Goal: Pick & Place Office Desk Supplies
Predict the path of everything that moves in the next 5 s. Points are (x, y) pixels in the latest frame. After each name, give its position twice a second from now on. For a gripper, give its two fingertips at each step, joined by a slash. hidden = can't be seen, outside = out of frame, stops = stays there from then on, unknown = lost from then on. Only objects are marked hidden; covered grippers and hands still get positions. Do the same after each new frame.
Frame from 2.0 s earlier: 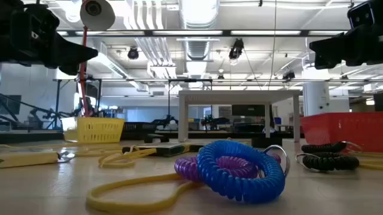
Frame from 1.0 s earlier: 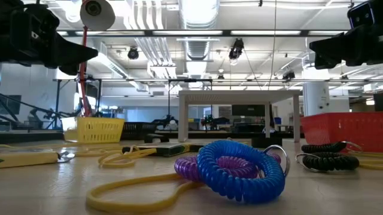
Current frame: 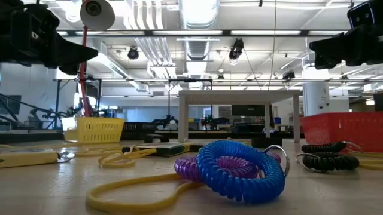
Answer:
red plastic basket: (346, 130) (346, 130) (346, 130) (346, 129) (347, 126) (354, 121) (352, 128) (322, 107) (249, 44) (242, 50) (252, 75)
robot's right gripper: (311, 47)/(311, 47) (309, 36)/(309, 37) (297, 52)/(297, 52) (315, 77)/(323, 81) (311, 123)/(323, 122) (311, 124)/(322, 123) (324, 132)/(337, 130) (327, 90)/(327, 91) (237, 16)/(237, 16) (253, 73)/(253, 73) (260, 82)/(259, 82)

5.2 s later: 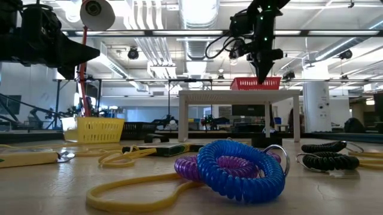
yellow plastic basket: (93, 130) (93, 130) (93, 130) (93, 130) (93, 130) (97, 123) (116, 90) (136, 57) (159, 47) (219, 35) (257, 50)
robot's left gripper: (99, 54)/(99, 53) (99, 54)/(99, 53) (112, 50)/(112, 50) (99, 91)/(100, 92) (106, 117)/(112, 121) (101, 126)/(102, 126) (75, 37)/(74, 35) (95, 8)/(93, 7) (108, 9)/(101, 5) outside outside
robot's right gripper: (261, 84)/(260, 84) (259, 73)/(258, 72) (243, 40)/(240, 44) (260, 53)/(254, 58) (228, 48)/(226, 51) (222, 42)/(220, 45) outside/(195, 4) (174, 5)/(164, 23) (194, 28)/(190, 34) (261, 23)/(261, 23) (272, 48)/(272, 48)

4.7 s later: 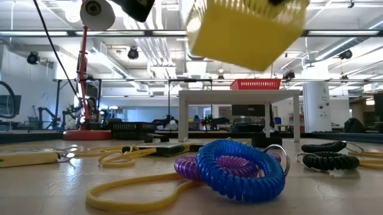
yellow plastic basket: (246, 29) (265, 64) (271, 76) (269, 78) stops
robot's left gripper: outside outside outside outside outside outside (147, 60)/(149, 60) (133, 104)/(141, 102) (139, 124)/(148, 122) (143, 123)/(148, 122) (144, 125)/(151, 124)
robot's right gripper: (266, 13)/(266, 13) (274, 61)/(274, 61) (282, 77)/(281, 76) (279, 71)/(276, 70) (279, 68)/(277, 67) (257, 53)/(257, 52) (237, 30)/(236, 32) (217, 60)/(215, 62) (218, 52)/(217, 53) stops

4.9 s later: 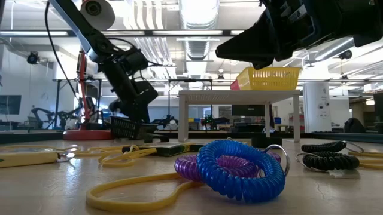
black plastic basket: (133, 128) (129, 130) (127, 125) (146, 87) (188, 61) (204, 73) (205, 79) (205, 79) (205, 79) (207, 80) (208, 80)
robot's left gripper: (142, 124)/(149, 124) (141, 125)/(148, 125) (141, 119)/(141, 119) (141, 68)/(141, 68) (189, 35)/(189, 35) (203, 64)/(203, 64) (202, 55)/(202, 58) (182, 58)/(184, 58) (167, 72)/(170, 72) (189, 60)/(193, 58) (200, 75)/(204, 73)
robot's right gripper: (217, 53)/(216, 55) (217, 53)/(216, 55) (217, 53)/(216, 55) (216, 53)/(216, 55) (240, 23)/(238, 26) (257, 16)/(255, 18) (246, 21)/(246, 23) (273, 6)/(271, 9) (296, 44)/(295, 47) (290, 50)/(289, 52) (284, 48)/(283, 49)

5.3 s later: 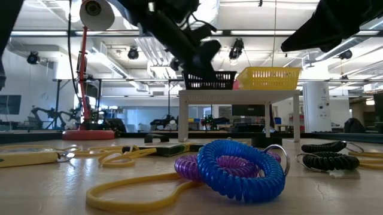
red plastic basket: (256, 85) (256, 85) (256, 85) (256, 85) (256, 85) (254, 85) (250, 85) stops
yellow plastic basket: (269, 79) (269, 79) (269, 79) (269, 79) (269, 79) (267, 79) (264, 78) (264, 78) (254, 89) (230, 118) (212, 130)
black plastic basket: (209, 81) (211, 81) (211, 81) (211, 81) (211, 81) (210, 81) (207, 81) (207, 81) (203, 82) (194, 82) (194, 82)
black tape roll: (266, 142) (266, 142) (266, 142) (266, 142) (266, 142) (266, 142) (266, 142) (266, 142) (269, 142) (277, 140) (277, 143)
robot's left gripper: (211, 79)/(216, 79) (213, 73)/(217, 73) (162, 74)/(166, 75) (179, 83)/(183, 82) (182, 86)/(185, 86) (178, 85)/(182, 86) (178, 86)/(181, 86) (168, 84)/(171, 85) (165, 86)/(168, 87) (167, 84)/(170, 84) (168, 72)/(169, 71)
robot's right gripper: (283, 48)/(283, 49) (285, 53)/(284, 54) (282, 58)/(282, 59) (280, 19)/(281, 21) (301, 58)/(303, 58) (285, 82)/(286, 82) (283, 79)/(284, 79) (294, 69)/(295, 70) (289, 67)/(290, 68) (280, 53)/(281, 54) (249, 61)/(250, 62)

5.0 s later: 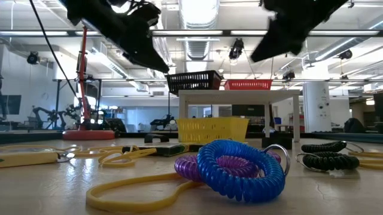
yellow plastic basket: (212, 130) (212, 130) (212, 127) (217, 128) (223, 107) (262, 54) (261, 63) (260, 72) (259, 79) stops
robot's left gripper: (168, 72)/(169, 71) (162, 84)/(164, 82) (163, 83)/(165, 81) (163, 83)/(165, 81) (164, 83)/(165, 81) (166, 79)/(168, 76) (167, 77)/(169, 74) (167, 77)/(169, 75) (148, 88)/(152, 86) (162, 90)/(166, 89) (169, 84)/(173, 82)
robot's right gripper: (249, 61)/(250, 62) (206, 109)/(212, 109) (207, 123)/(210, 122) (211, 128)/(214, 127) (236, 100)/(236, 100) (277, 53)/(277, 53) (273, 73)/(272, 73) (273, 72)/(270, 71) (268, 40)/(265, 42) (259, 55)/(258, 55) (257, 56)/(256, 57)

